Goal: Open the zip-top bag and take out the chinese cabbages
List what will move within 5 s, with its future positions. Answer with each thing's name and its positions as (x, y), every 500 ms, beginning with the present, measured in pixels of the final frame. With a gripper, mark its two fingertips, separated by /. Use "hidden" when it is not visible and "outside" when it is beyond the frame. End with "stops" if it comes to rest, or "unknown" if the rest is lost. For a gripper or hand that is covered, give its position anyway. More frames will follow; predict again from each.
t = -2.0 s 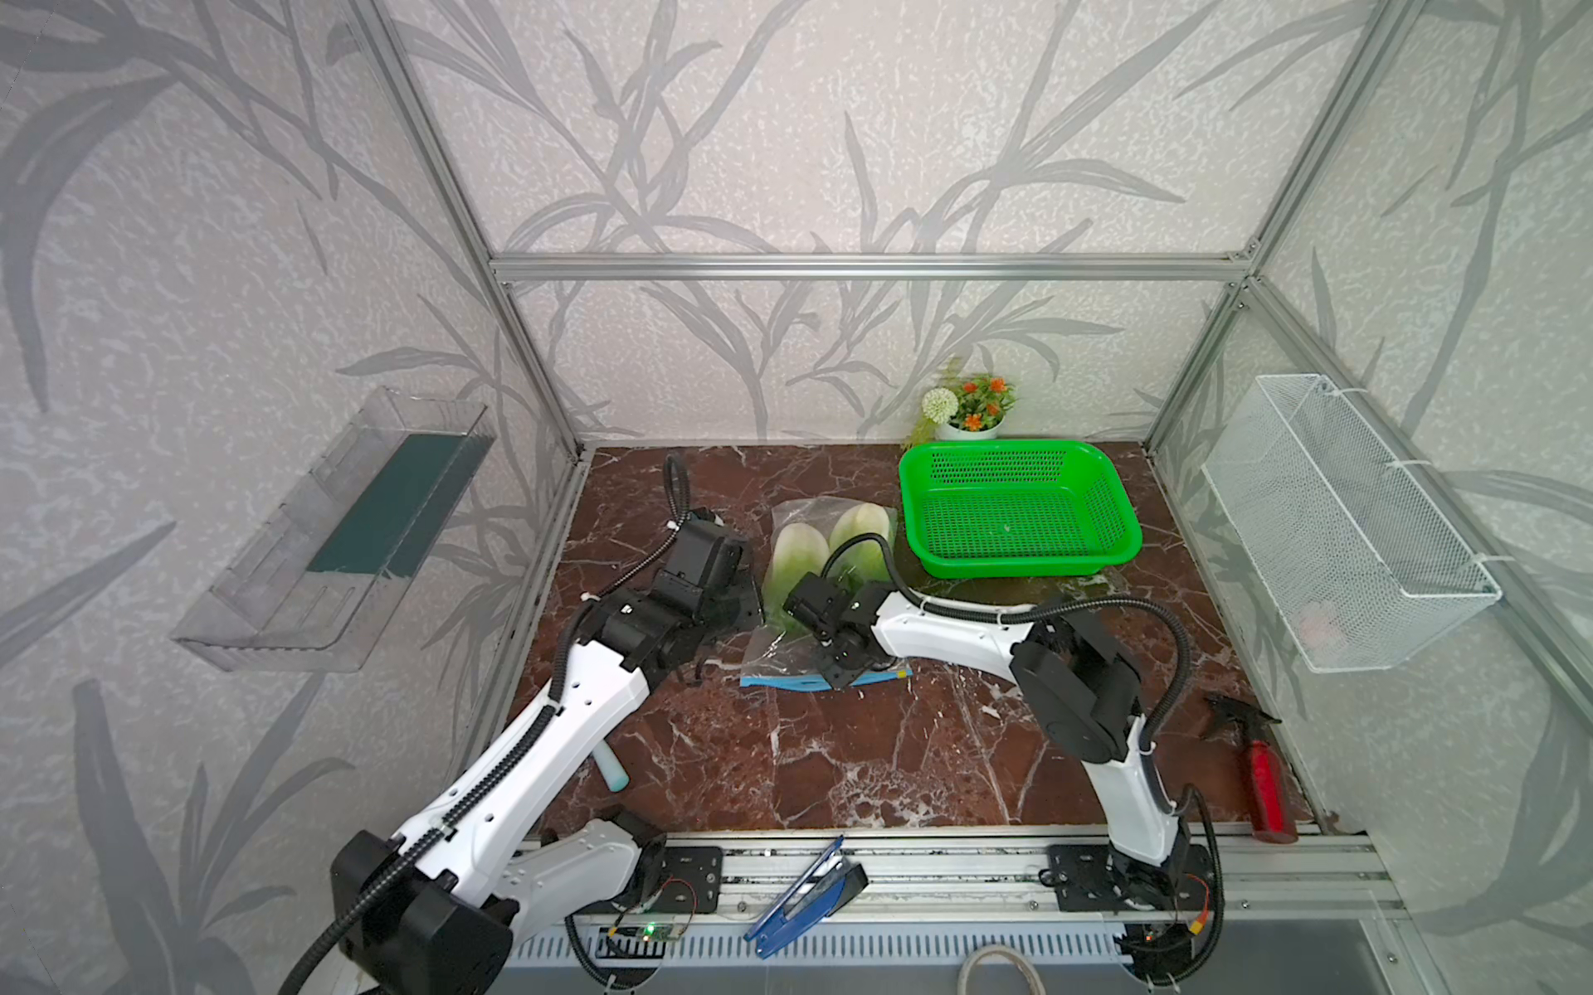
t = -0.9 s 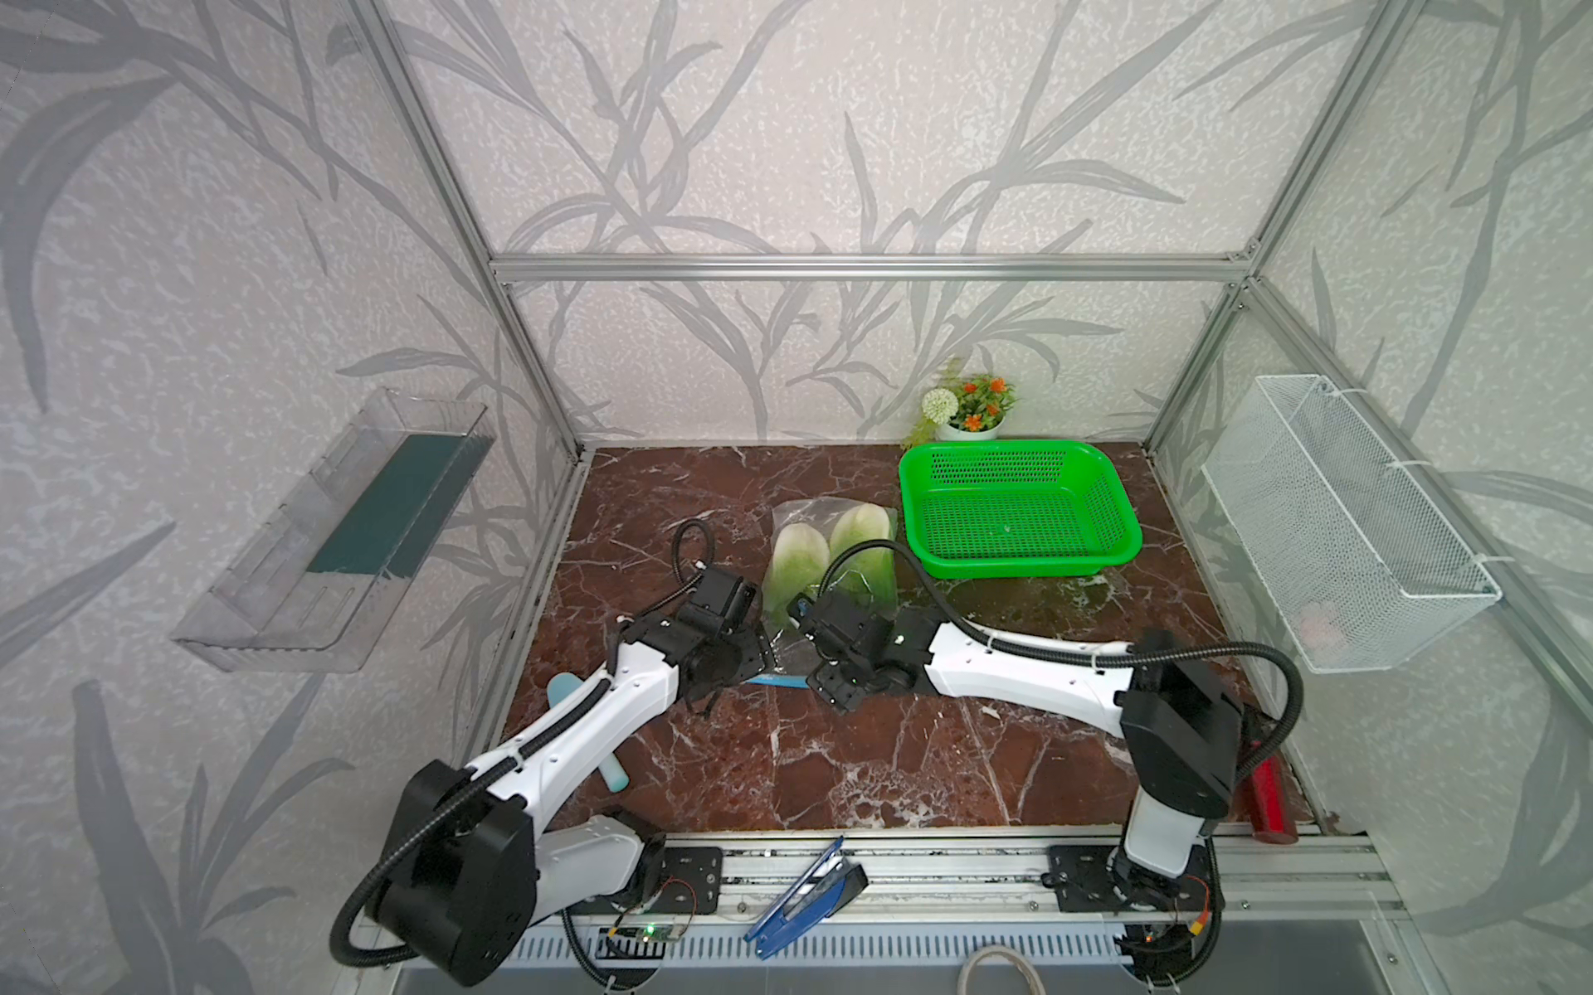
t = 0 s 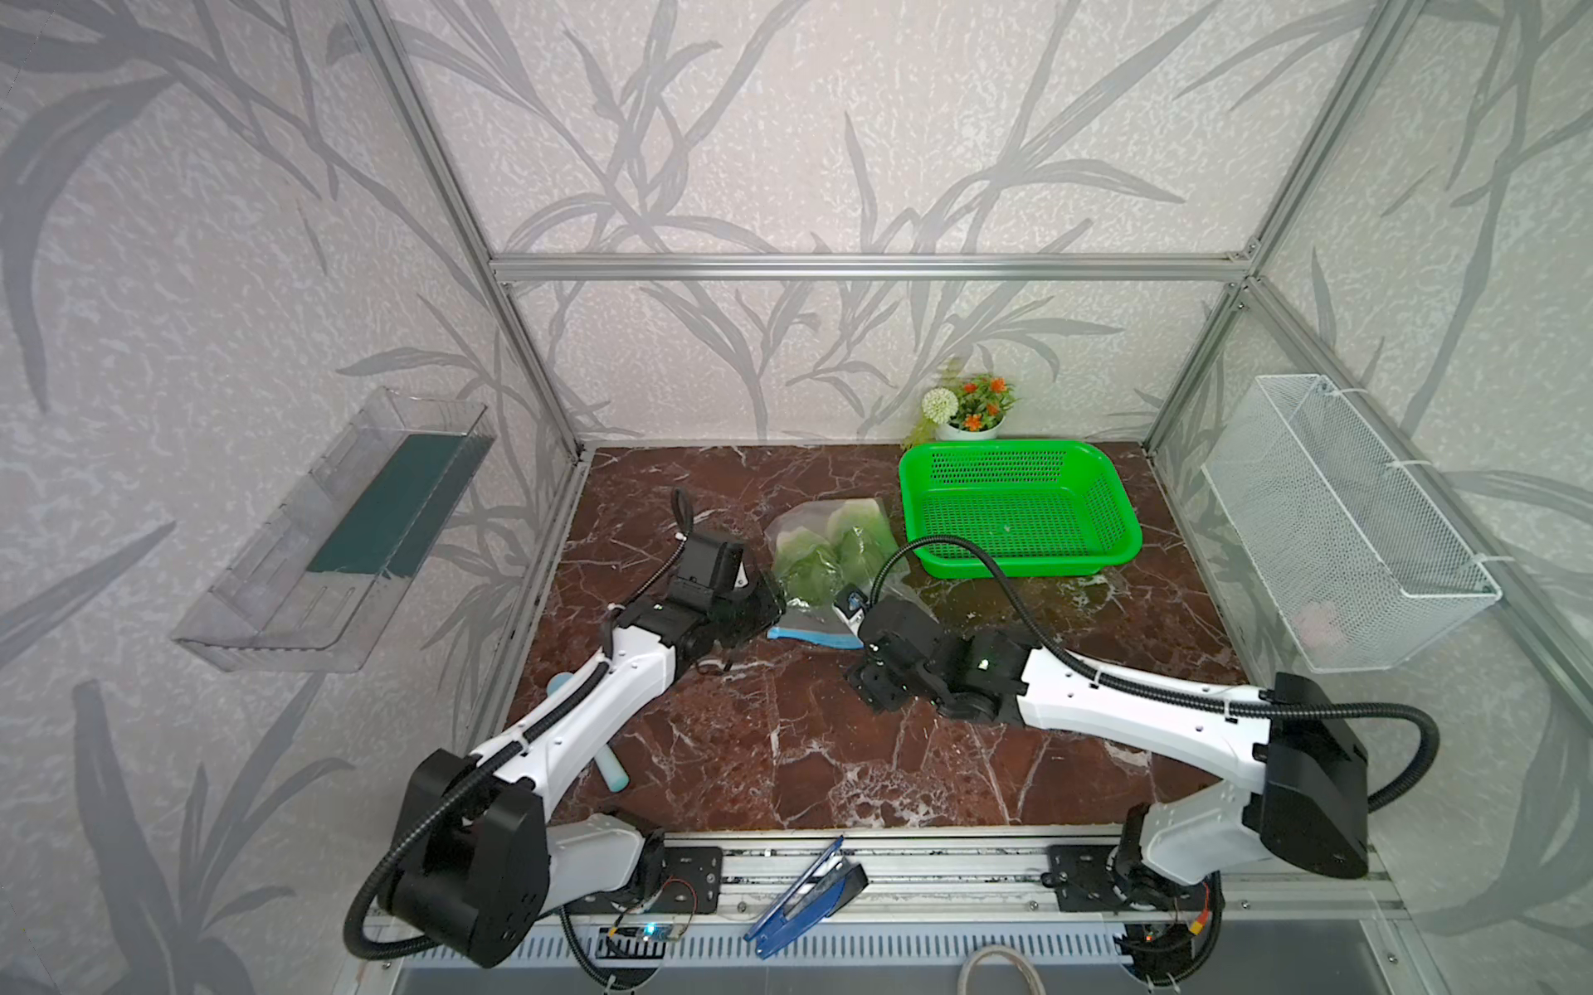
robot's right gripper: (852, 671)/(892, 630) (889, 622)/(912, 607) (893, 654)/(917, 659) (894, 616)/(913, 629) (906, 598)/(922, 614) (903, 594)/(918, 610) (895, 587)/(909, 603) (900, 583)/(913, 599) (893, 576)/(906, 592) (873, 553)/(880, 564) (874, 565)/(874, 566)

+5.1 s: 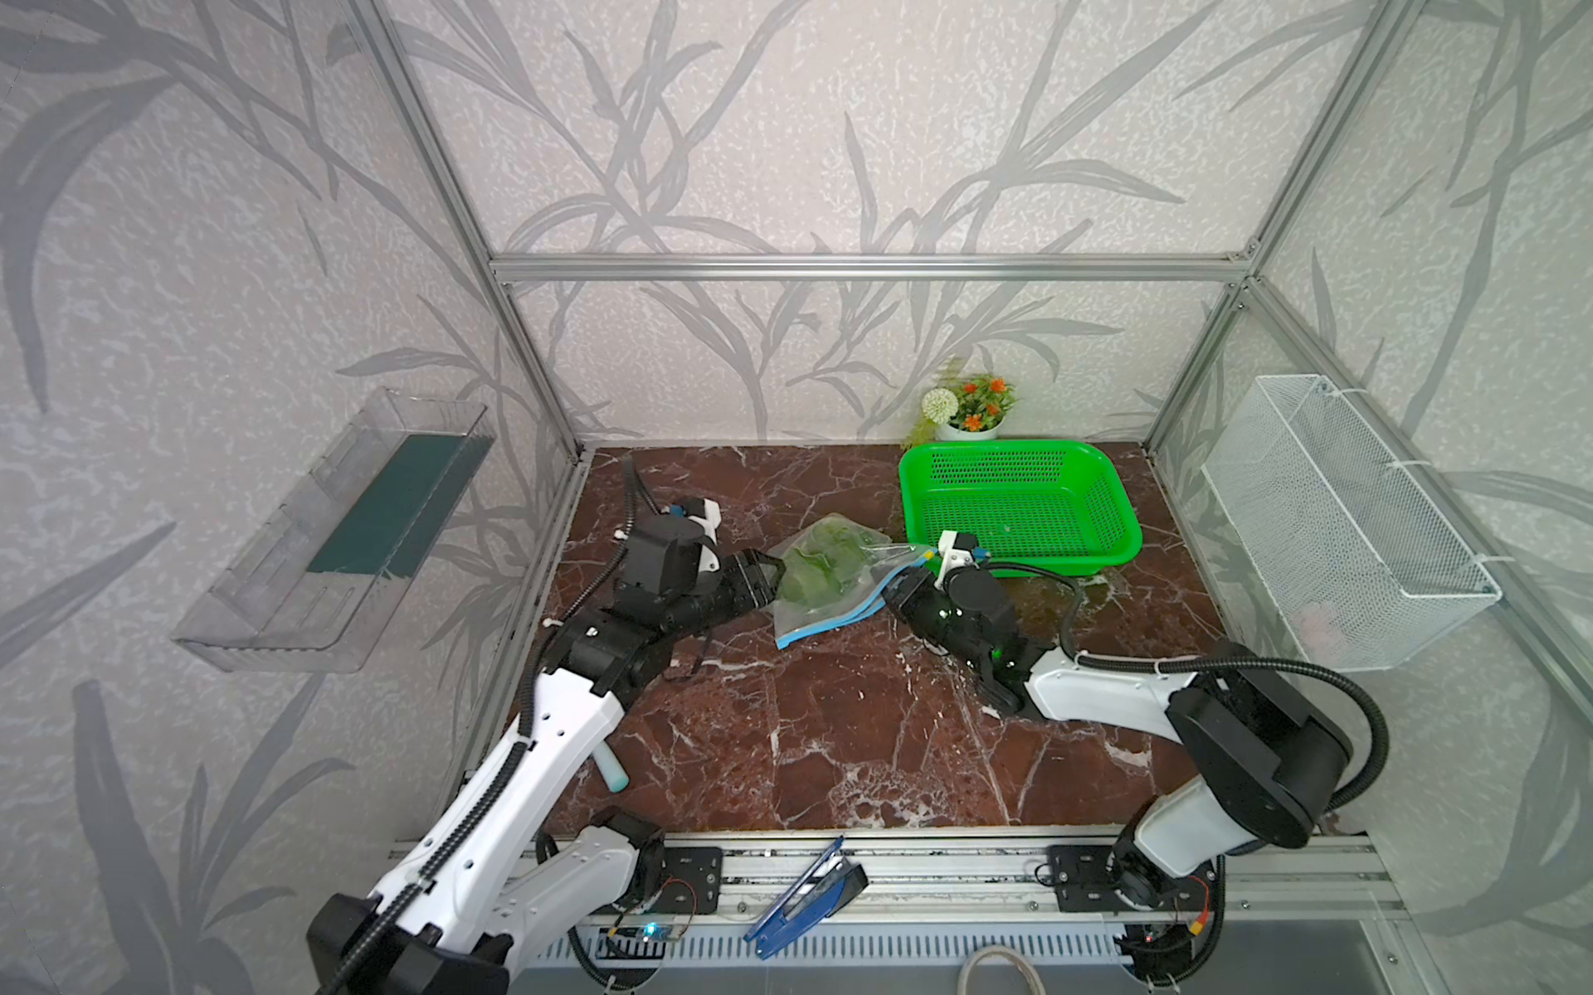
chinese cabbage: (839, 552) (834, 545) (834, 547) hidden hidden (851, 572) (861, 580) (869, 582) (869, 582) (861, 583) (849, 586)
chinese cabbage: (806, 575) (801, 570) (801, 572) hidden hidden (819, 590) (824, 597) (826, 604) stops
robot's left gripper: (753, 579)/(783, 566) (824, 559)/(853, 559) (845, 571)/(871, 578) (844, 577)/(866, 585) (833, 564)/(850, 569) (817, 551)/(818, 551) (830, 545)/(831, 545) (849, 553)/(850, 554) stops
robot's right gripper: (875, 567)/(876, 567) (858, 539)/(858, 539) (853, 542)/(853, 542) (853, 542)/(853, 543) (857, 548)/(857, 549) (873, 575)/(873, 576) (916, 601)/(945, 613) (931, 566)/(955, 559) (859, 605)/(878, 592) (837, 596)/(861, 576) (825, 606)/(856, 579)

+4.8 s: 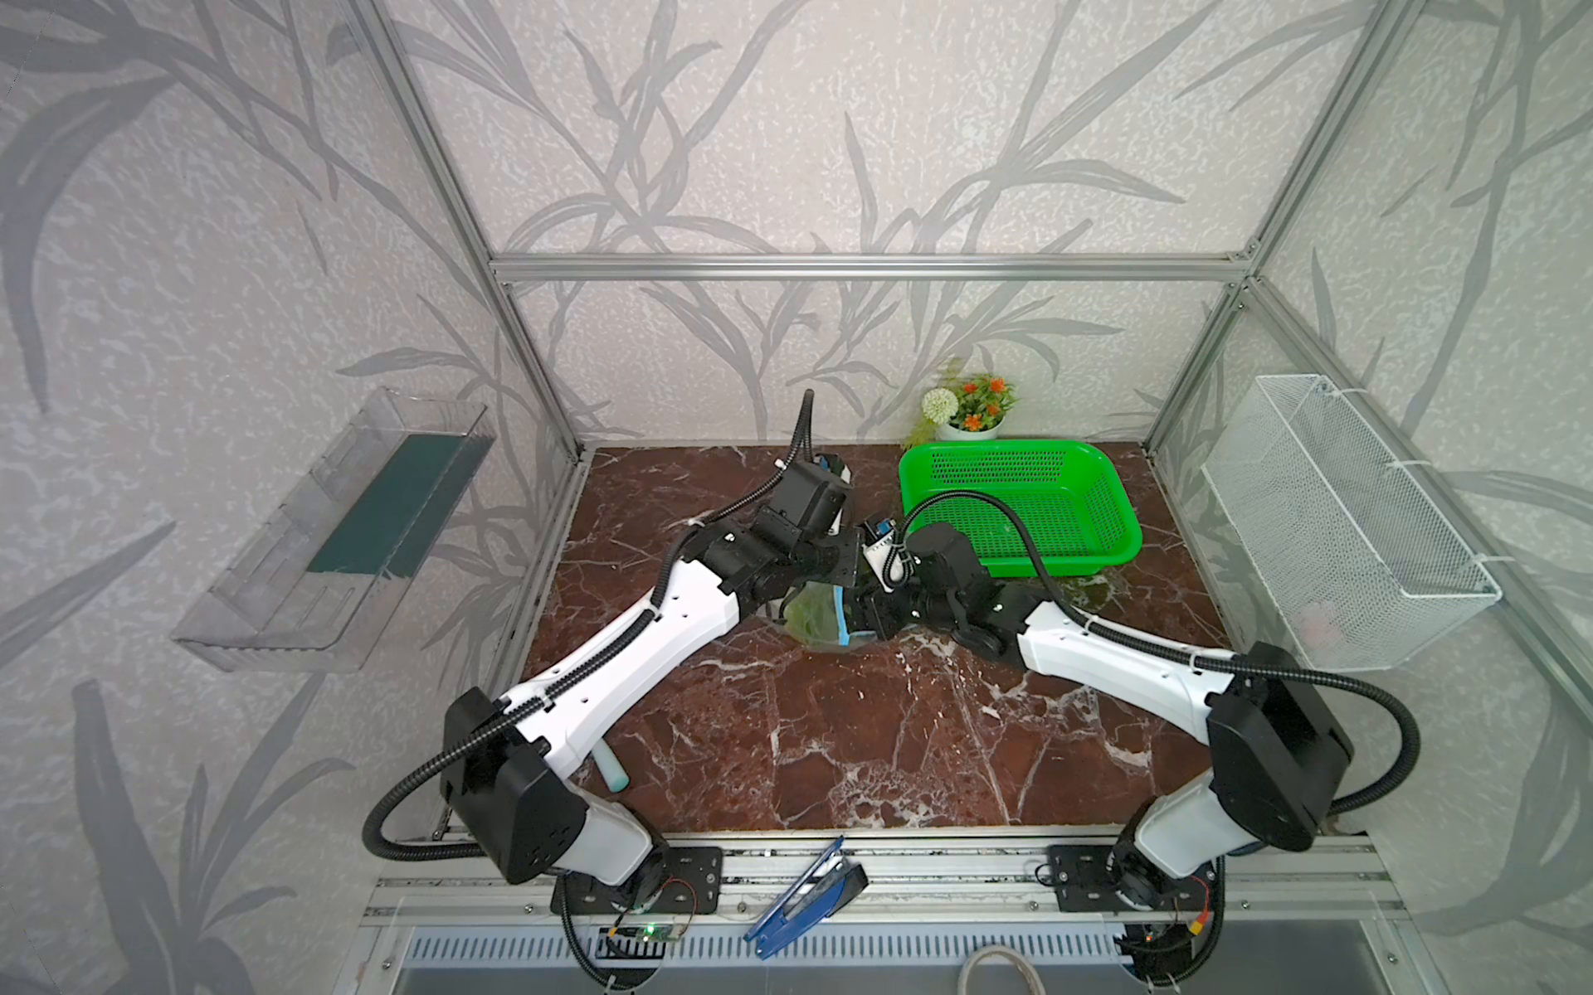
clear zip-top bag with blue seal: (841, 590) (829, 591) (821, 592) (830, 587) (849, 586) (866, 589) (880, 590) (894, 594) (906, 601) stops
chinese cabbage: (854, 585) (841, 588) (834, 590) (846, 590) (863, 591) (880, 591) (895, 585) (910, 579) (925, 574) (938, 577) (946, 577)
chinese cabbage: (819, 609) (811, 608) (806, 607) (815, 603) (828, 602) (843, 605) (859, 610) (874, 619) (888, 632) stops
robot's right gripper: (829, 607)/(858, 582) (822, 605)/(851, 579) (832, 593)/(834, 592) (846, 578)/(847, 577) (879, 567)/(880, 566) (898, 562)/(900, 562) (905, 555)/(906, 554) (935, 556)/(937, 555) (946, 538)/(948, 537) (984, 548)/(985, 547) (1004, 554)/(1005, 554)

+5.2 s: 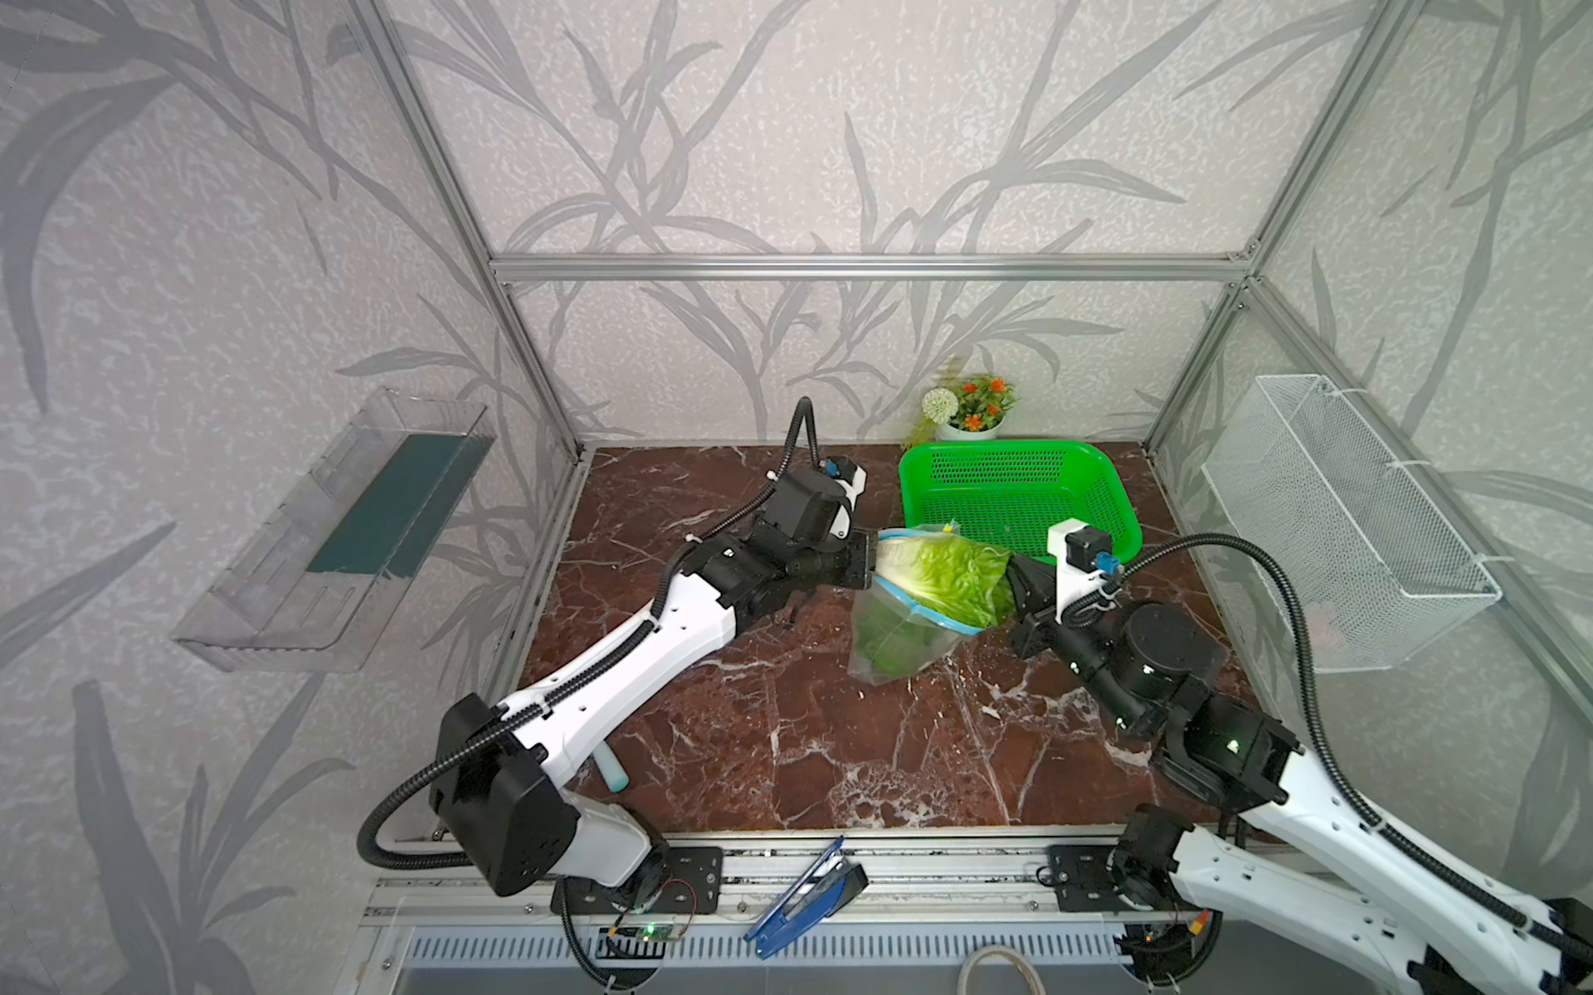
clear zip-top bag with blue seal: (913, 604) (913, 601) (911, 599) (906, 597) (905, 584) (879, 580) (833, 569) (792, 531) (811, 544) (822, 553) (836, 573)
chinese cabbage: (948, 575) (938, 555) (936, 545) (928, 522) (947, 459) (984, 419) (987, 439) (964, 485) (949, 513) stops
chinese cabbage: (896, 639) (899, 636) (901, 634) (901, 630) (905, 622) (878, 622) (825, 609) (758, 565) (793, 576) (802, 581) (806, 592)
robot's left gripper: (871, 547)/(871, 547) (863, 546)/(864, 546) (862, 531)/(863, 531) (860, 531)/(861, 531) (868, 528)/(869, 528) (849, 533)/(849, 533) (796, 506)/(797, 506) (783, 449)/(784, 449) (800, 495)/(801, 495) (831, 511)/(832, 511) (871, 543)/(872, 544)
robot's right gripper: (1005, 553)/(1007, 552) (981, 522)/(983, 522) (1002, 518)/(1003, 517) (987, 497)/(988, 497) (1003, 438)/(1004, 438) (1056, 392)/(1058, 392) (1043, 416)/(1045, 416) (989, 468)/(990, 468) (954, 499)/(975, 498) (949, 499)/(1007, 494) (890, 567)/(922, 546)

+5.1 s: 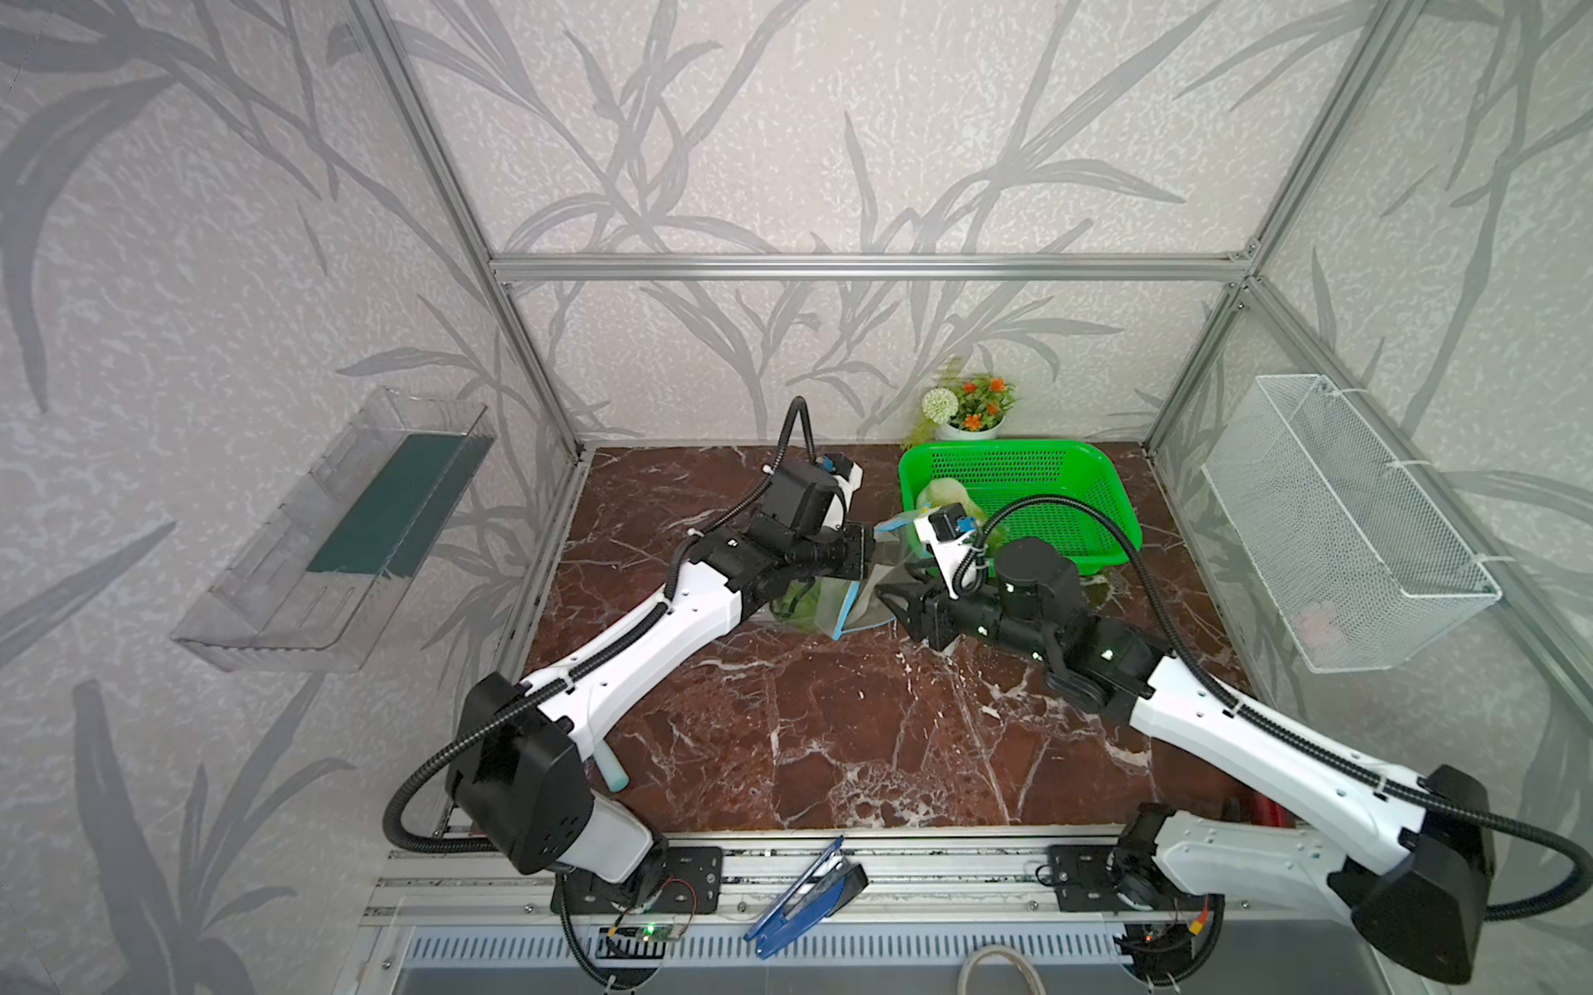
robot's left gripper: (873, 544)/(874, 545) (878, 542)/(879, 542) (879, 542)/(880, 542) (889, 547)/(890, 547) (884, 560)/(884, 560) (872, 565)/(872, 565) (874, 564)/(875, 564) (884, 568)/(885, 568) (893, 565)/(893, 565) (896, 573)/(897, 573) (885, 562)/(886, 562)
robot's right gripper: (879, 587)/(906, 567) (856, 622)/(882, 606) (839, 598)/(864, 586) (842, 584)/(867, 573) (827, 618)/(859, 607) (820, 624)/(858, 607) (828, 608)/(851, 599) (844, 601)/(878, 594) (826, 583)/(857, 580) (825, 569)/(847, 578) (845, 557)/(866, 570)

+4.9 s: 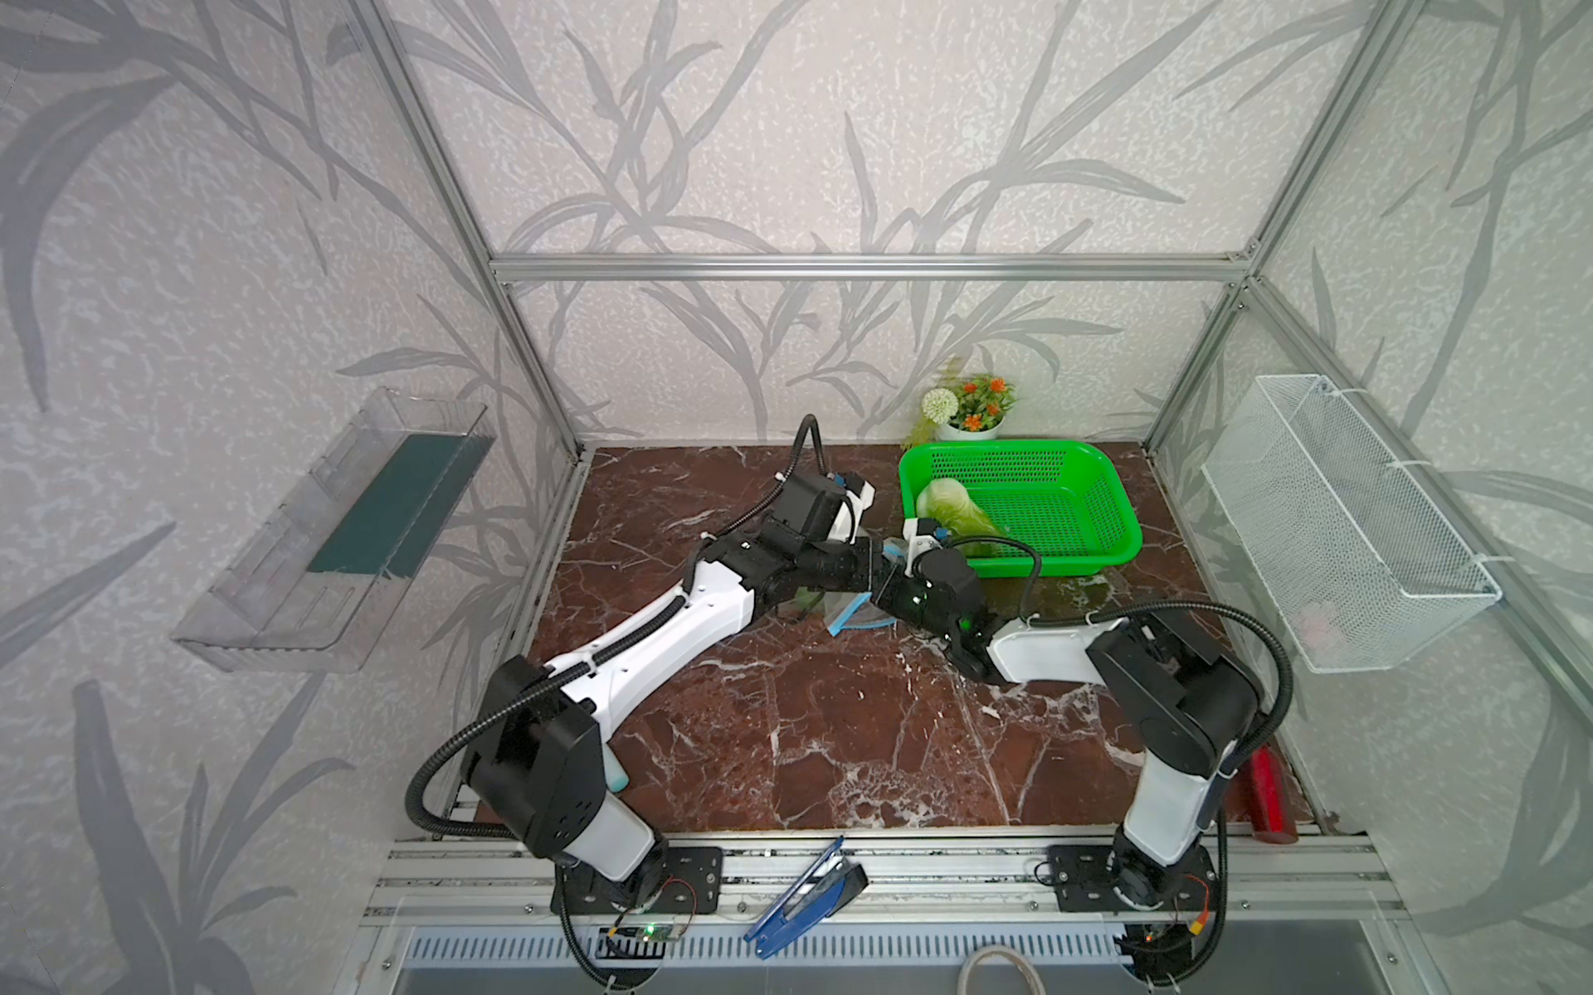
clear zip-top bag with blue seal: (834, 582) (829, 577) (824, 572) (815, 572) (816, 574) (821, 579) (819, 584) (808, 592) (799, 604) (792, 612) (827, 585)
chinese cabbage: (809, 587) (811, 585) (811, 585) (806, 583) (806, 584) (809, 589) (805, 592) (793, 597) (784, 609) (779, 612) (813, 573)
robot's right gripper: (843, 561)/(864, 573) (833, 552)/(856, 566) (823, 559)/(851, 570) (819, 566)/(854, 570) (833, 570)/(834, 570) (856, 566)/(857, 566) (817, 567)/(845, 571) (793, 568)/(821, 570) (786, 600)/(815, 592) (794, 604)/(796, 603) (831, 592)/(834, 592)

